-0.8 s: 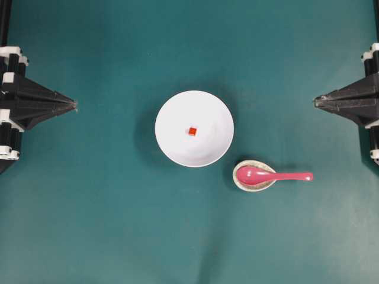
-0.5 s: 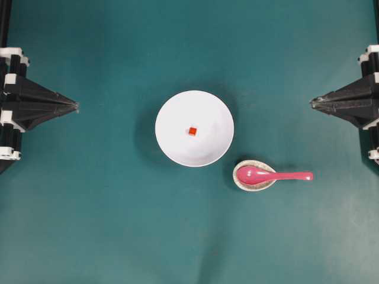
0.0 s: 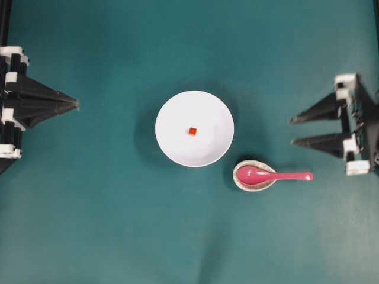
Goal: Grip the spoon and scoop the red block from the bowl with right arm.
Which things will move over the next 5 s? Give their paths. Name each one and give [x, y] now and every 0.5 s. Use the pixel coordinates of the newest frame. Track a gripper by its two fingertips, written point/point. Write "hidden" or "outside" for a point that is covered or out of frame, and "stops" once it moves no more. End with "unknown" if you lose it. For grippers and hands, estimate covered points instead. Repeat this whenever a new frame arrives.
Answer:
pink spoon: [272, 176] [272, 176] [272, 176] [272, 176] [270, 179] [250, 153] [221, 139] [218, 132] [220, 129] [197, 128] [194, 126]
small red block: [192, 131] [192, 131] [192, 131] [192, 131] [192, 131] [192, 131] [192, 131] [191, 132] [190, 133] [176, 123] [174, 118]
robot's left gripper: [72, 104]/[72, 109] [73, 92]/[73, 98] [73, 92]/[73, 98] [73, 93]/[73, 98] [73, 93]/[73, 98] [72, 93]/[72, 99] [76, 101]/[76, 107] [78, 109]/[77, 115] stops
robot's right gripper: [297, 149]/[294, 112] [298, 176]/[294, 146] [292, 186]/[291, 156] [292, 187]/[291, 158] [290, 184]/[289, 164] [277, 165]/[277, 143] [247, 138]/[248, 119] [230, 135]/[234, 117] [237, 136]/[241, 118] [216, 136]/[220, 118] [208, 133]/[213, 115]

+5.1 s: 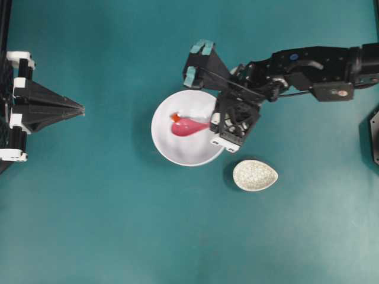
pink spoon: [195, 126] [200, 122] [203, 124] [209, 135] [219, 138] [221, 134] [203, 129] [190, 126] [196, 117] [209, 101] [220, 88]
small red block: [175, 117] [175, 121] [185, 129] [201, 138] [200, 137] [198, 136] [181, 130] [170, 126] [178, 116] [191, 98] [202, 84]
robot's right gripper: [212, 134]/[218, 117] [222, 130]/[228, 113] [216, 129]/[222, 112] [215, 137]/[221, 120] [237, 147]/[241, 128] [238, 140]/[244, 122] [220, 137]/[226, 119] [200, 129]/[206, 112] [215, 126]/[221, 108] [247, 109]/[251, 88] [246, 105]/[249, 83]

